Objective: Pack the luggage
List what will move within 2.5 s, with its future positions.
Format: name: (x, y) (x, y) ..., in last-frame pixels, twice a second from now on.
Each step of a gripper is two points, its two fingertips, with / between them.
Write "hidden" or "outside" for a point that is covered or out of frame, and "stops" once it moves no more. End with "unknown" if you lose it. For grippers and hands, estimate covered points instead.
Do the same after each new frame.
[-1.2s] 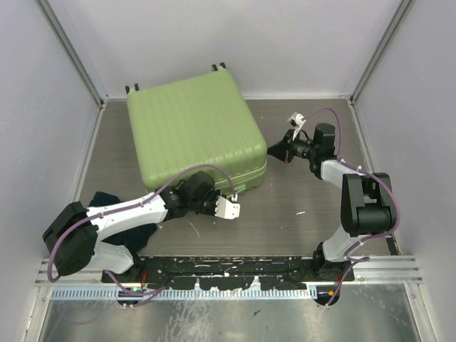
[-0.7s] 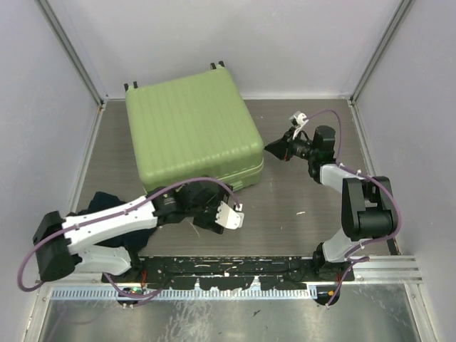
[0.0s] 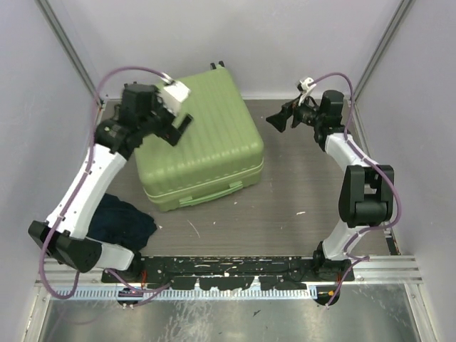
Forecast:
green hard-shell suitcase: (195, 136) (195, 136) (203, 133) (220, 131) (238, 130) (247, 129)
robot's left gripper: (162, 111)/(184, 130) (101, 135)/(126, 131) (121, 137)/(143, 133) (170, 135)/(190, 137) (166, 147)/(187, 149) (149, 114)/(170, 116)
robot's right gripper: (268, 119)/(282, 107) (257, 119)/(272, 110) (254, 134)/(267, 121) (297, 138)/(317, 127) (300, 137)/(320, 126) (313, 118)/(334, 114)

